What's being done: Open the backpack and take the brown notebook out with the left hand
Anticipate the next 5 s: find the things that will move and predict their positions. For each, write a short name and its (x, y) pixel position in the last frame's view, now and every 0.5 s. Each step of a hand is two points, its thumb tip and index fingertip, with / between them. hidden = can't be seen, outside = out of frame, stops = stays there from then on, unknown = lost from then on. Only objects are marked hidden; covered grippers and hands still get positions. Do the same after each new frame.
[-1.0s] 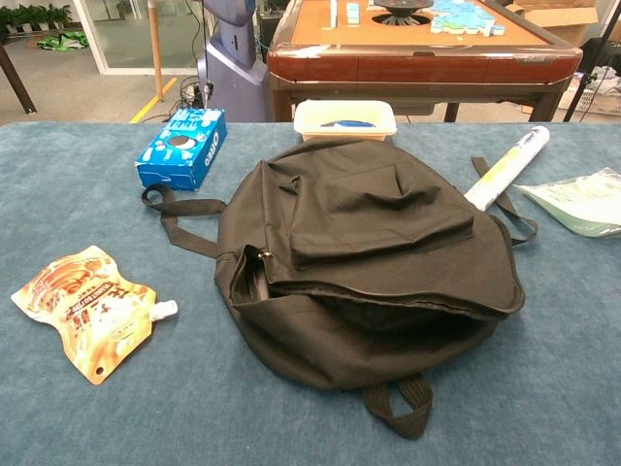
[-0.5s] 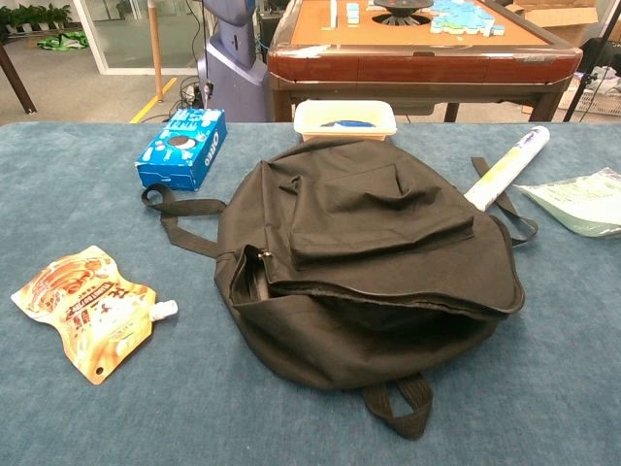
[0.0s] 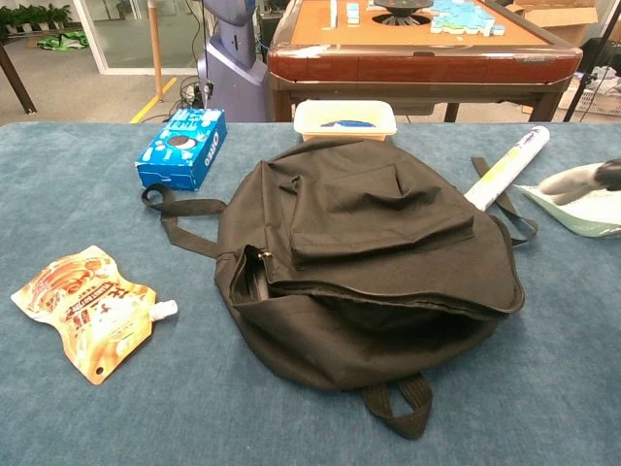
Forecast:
black backpack: (367, 264) (367, 264) (366, 264) (364, 264) (363, 263) (363, 258) (363, 246) stops
left robot hand: outside outside outside outside outside (31, 132)/(53, 128) (173, 169)/(202, 173) (278, 222)/(307, 208) (304, 260)/(344, 234) (330, 290)/(402, 231) (330, 291)/(401, 241)
right robot hand: (619, 286)/(540, 189) (485, 339)/(412, 230) (447, 304)/(387, 219) (425, 255)/(383, 215) (409, 211)/(385, 202) (416, 150)/(402, 141) (415, 119)/(404, 109) (400, 105)/(397, 93) (393, 103)/(392, 92) (392, 107)/(392, 95) (401, 117)/(400, 106)

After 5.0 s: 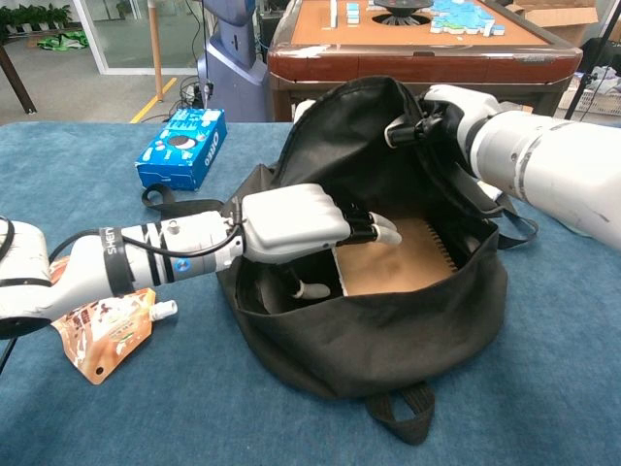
black backpack: (364, 247) (367, 244) (370, 246) (372, 245) (373, 241) (375, 234) (377, 229) (372, 237) (367, 258) stops
brown spiral notebook: (391, 256) (392, 251) (397, 251) (400, 250) (399, 245) (397, 234) (388, 210) (334, 152) (229, 96) (202, 95) (289, 158)
left robot hand: (330, 291)/(401, 241) (334, 284)/(397, 236) (351, 281)/(404, 228) (358, 276)/(391, 239) (364, 253)/(384, 232) (371, 223)/(388, 205) (363, 182)/(380, 157) (281, 91)/(296, 68) (191, 3)/(209, 0) (188, 14)/(208, 13) (276, 78)/(297, 68)
right robot hand: (401, 117)/(400, 106) (410, 117)/(409, 106) (404, 122)/(404, 111) (405, 123)/(405, 111) (406, 116)/(406, 105) (416, 101)/(415, 90) (430, 90)/(427, 80) (431, 122)/(421, 104) (404, 200)/(387, 137) (456, 211)/(421, 106) (534, 112)/(543, 0)

